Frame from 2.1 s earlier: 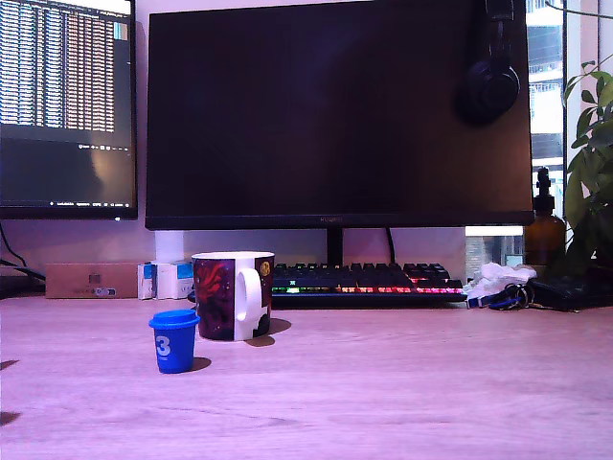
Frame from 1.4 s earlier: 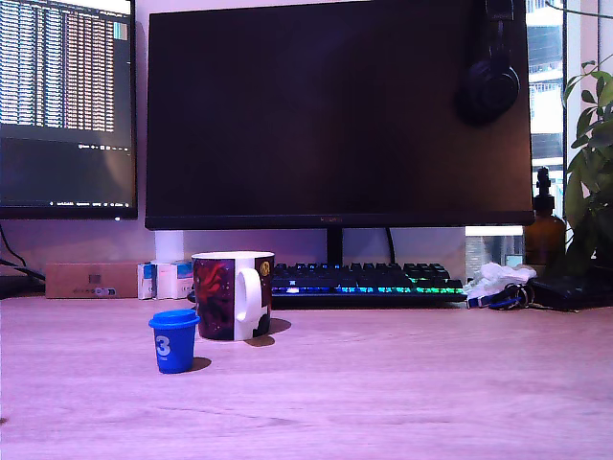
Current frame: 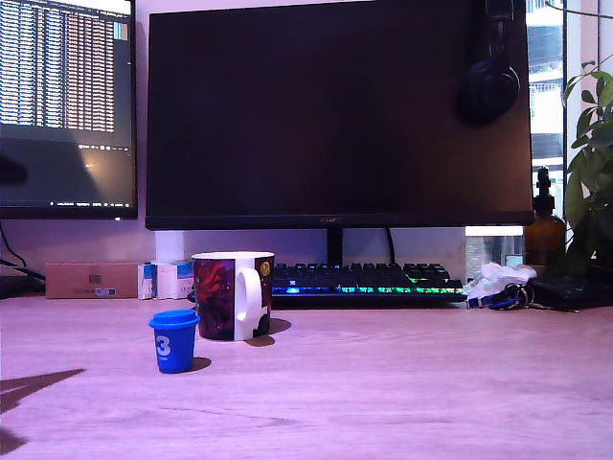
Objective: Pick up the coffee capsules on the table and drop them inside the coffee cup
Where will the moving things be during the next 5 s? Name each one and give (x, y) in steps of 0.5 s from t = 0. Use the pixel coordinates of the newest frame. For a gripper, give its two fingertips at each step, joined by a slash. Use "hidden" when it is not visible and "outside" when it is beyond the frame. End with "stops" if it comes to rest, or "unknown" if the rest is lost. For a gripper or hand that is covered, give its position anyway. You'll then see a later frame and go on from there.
gripper: (23, 175)/(23, 175) (24, 233)/(25, 233) (29, 263)/(29, 263) (53, 295)/(64, 295) (62, 321)/(85, 328) (66, 346)/(89, 355) (65, 341)/(89, 351) (68, 342)/(92, 352) (103, 361)/(126, 373) (144, 363)/(166, 376) (176, 352)/(197, 363)

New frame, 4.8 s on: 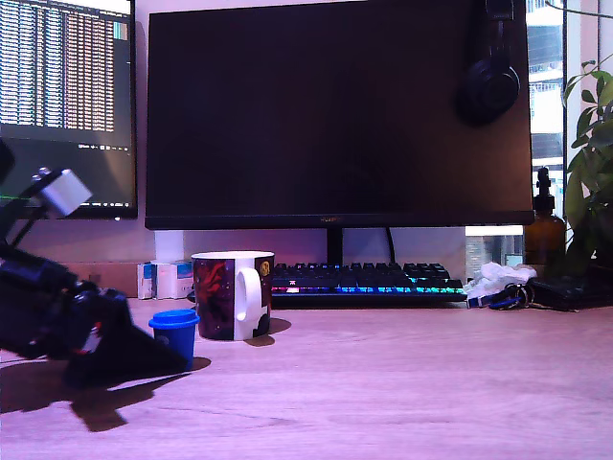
blue coffee capsule: (174, 341) (174, 341) (175, 339) (177, 330) (182, 260) (214, 211) (226, 211) (223, 223) (223, 224) hidden hidden
gripper: (165, 357)/(187, 370) (186, 353)/(207, 364) (191, 355)/(202, 361) (195, 342)/(206, 348) (207, 266)/(219, 269) (235, 222)/(248, 219) (238, 227)/(252, 224) (234, 241)/(248, 238) (234, 241)/(248, 239) (234, 243)/(260, 237) (228, 181)/(249, 171)

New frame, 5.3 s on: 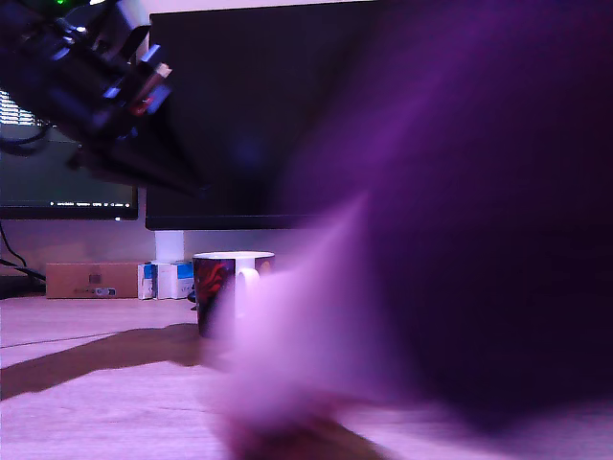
gripper: (209, 194)/(214, 191) (150, 172)/(150, 172) (144, 189)/(144, 189) (135, 231)/(135, 231) (112, 272)/(112, 272) (103, 291)/(103, 291) (98, 302)/(98, 302) (80, 305)/(101, 302) (56, 302)/(102, 301) (62, 318)/(105, 322) (95, 319)/(136, 323)

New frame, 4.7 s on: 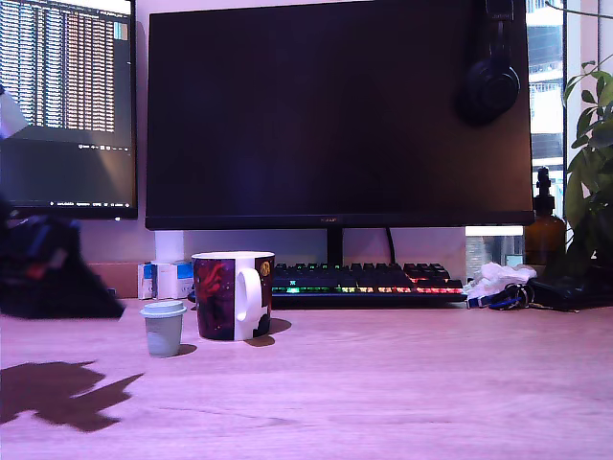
grey coffee capsule: (164, 328) (164, 328) (164, 328) (164, 328) (164, 328) (164, 328) (163, 327) (163, 323) (164, 283) (163, 233) (176, 182)
gripper: (81, 308)/(123, 312) (108, 313)/(148, 317) (125, 328)/(164, 333) (143, 333)/(181, 340) (154, 340)/(190, 346) (155, 340)/(191, 346) (160, 339)/(186, 343) (165, 337)/(181, 340) (168, 300)/(183, 302) (160, 230)/(175, 229) (182, 191)/(197, 187)

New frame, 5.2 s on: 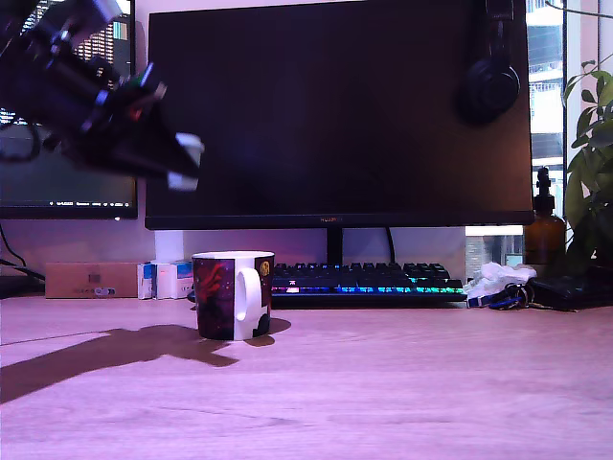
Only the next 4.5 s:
grey coffee capsule: (185, 162) (211, 174) (217, 201) (222, 225) hidden hidden hidden hidden hidden hidden
gripper: (187, 173)/(202, 169) (211, 189)/(226, 184) (228, 228)/(243, 224) (223, 241)/(238, 238) (220, 245)/(236, 242) (214, 242)/(242, 236) (206, 155)/(207, 155) (127, 146)/(127, 146) (44, 131)/(44, 130) outside

